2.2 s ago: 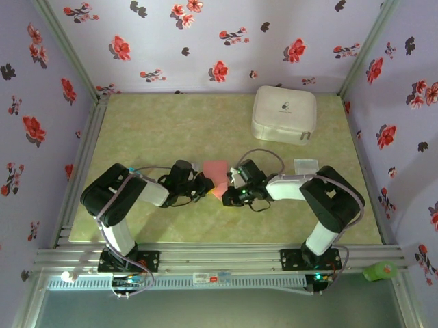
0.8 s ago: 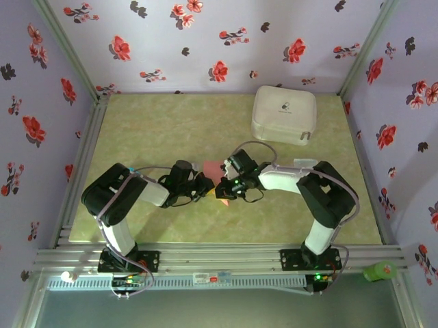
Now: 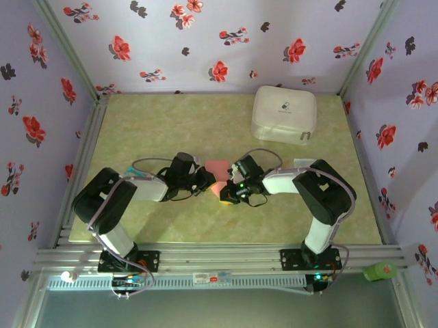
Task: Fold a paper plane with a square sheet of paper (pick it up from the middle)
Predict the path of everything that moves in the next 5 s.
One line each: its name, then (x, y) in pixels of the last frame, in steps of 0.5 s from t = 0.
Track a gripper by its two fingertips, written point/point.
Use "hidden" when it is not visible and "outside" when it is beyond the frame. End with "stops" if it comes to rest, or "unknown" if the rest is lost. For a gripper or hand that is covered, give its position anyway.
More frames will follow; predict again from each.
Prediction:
robot's left gripper: (216, 181)/(217, 181) (218, 190)/(218, 190) (210, 182)/(210, 182) (204, 178)/(204, 177) (205, 170)/(206, 169) (218, 185)/(219, 184) (217, 186)/(219, 185) stops
robot's right gripper: (221, 200)/(221, 200) (221, 200)/(221, 200) (221, 199)/(221, 199) (221, 199)/(221, 199) (222, 200)/(222, 200) (222, 199)/(222, 200) (220, 196)/(222, 197) (219, 197)/(220, 198) (227, 206)/(228, 206) (227, 201)/(228, 201) (222, 197)/(223, 197)

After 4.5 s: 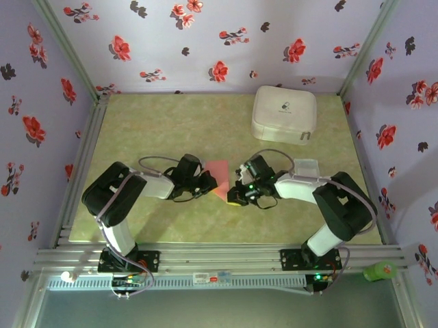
pink paper sheet: (217, 178) (216, 178) (216, 178) (216, 178) (213, 176) (202, 169) (205, 172) (208, 173) (208, 173) (209, 175) (216, 182)
robot's left gripper: (217, 186)/(217, 186) (217, 186)/(217, 186) (216, 182)/(217, 181) (221, 186)/(221, 186) (216, 187)/(216, 187) (204, 179)/(204, 179) (208, 182)/(208, 182) (211, 183)/(212, 183) (208, 182)/(210, 182) (194, 177)/(196, 176) (199, 174)/(201, 172)
robot's right gripper: (227, 201)/(228, 201) (222, 197)/(223, 197) (224, 197)/(224, 197) (224, 197)/(224, 197) (224, 197)/(224, 197) (224, 197)/(224, 197) (217, 181)/(217, 181) (216, 189)/(216, 189) (217, 191)/(217, 191) (219, 193)/(219, 193) (225, 197)/(228, 197)

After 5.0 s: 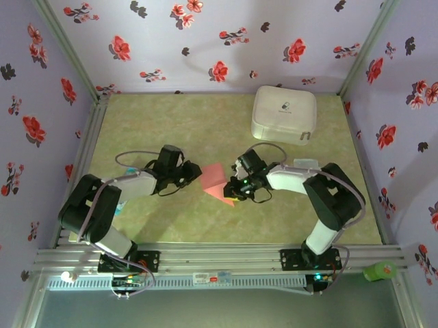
robot's right gripper: (225, 196)/(228, 197) (225, 188)/(230, 189) (228, 185)/(230, 186) (229, 184)/(229, 184) (228, 182)/(228, 182) (229, 180)/(229, 180) (229, 180)/(230, 180) (229, 179)/(229, 179) (230, 180)/(230, 180) (231, 180)/(235, 183) (228, 188)/(237, 184)

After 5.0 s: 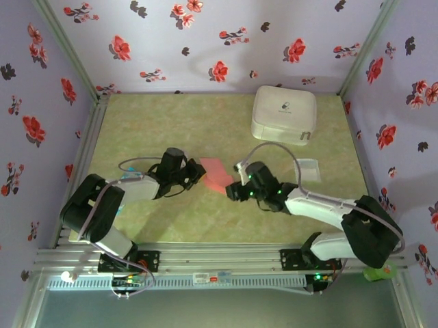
robot's right gripper: (229, 187)/(237, 183) (227, 193)/(234, 185) (226, 196)/(232, 188) (225, 195)/(230, 188) (225, 192)/(228, 189) (225, 190)/(226, 189) (226, 190)/(227, 190) stops

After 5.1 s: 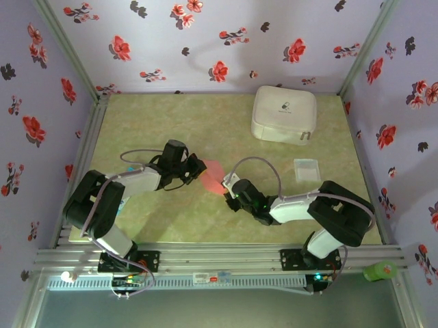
robot's left gripper: (206, 168)/(206, 168) (205, 169)/(207, 166) (199, 165)/(204, 159) (199, 166)/(204, 160) (199, 171)/(206, 163) (202, 169)/(204, 166) (203, 167)/(203, 166) (203, 167)/(203, 167) (203, 167)/(203, 167) (201, 169)/(204, 166) (194, 167)/(200, 160)

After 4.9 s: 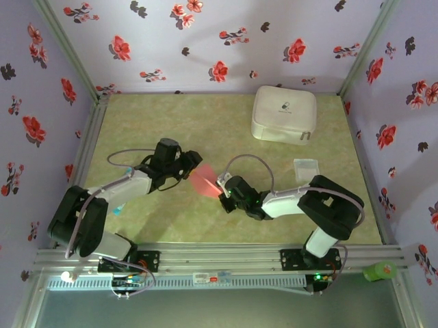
robot's left gripper: (195, 166)/(201, 159) (194, 169)/(199, 163) (196, 170)/(198, 167) (199, 170)/(200, 169) (201, 171)/(201, 171) (205, 170)/(205, 170) (212, 171)/(212, 170) (214, 170)/(214, 170) stops
robot's right gripper: (222, 194)/(223, 193) (221, 191)/(221, 191) (217, 190)/(217, 190) (215, 190)/(215, 190) (217, 190)/(217, 190) (218, 188)/(218, 188) stops

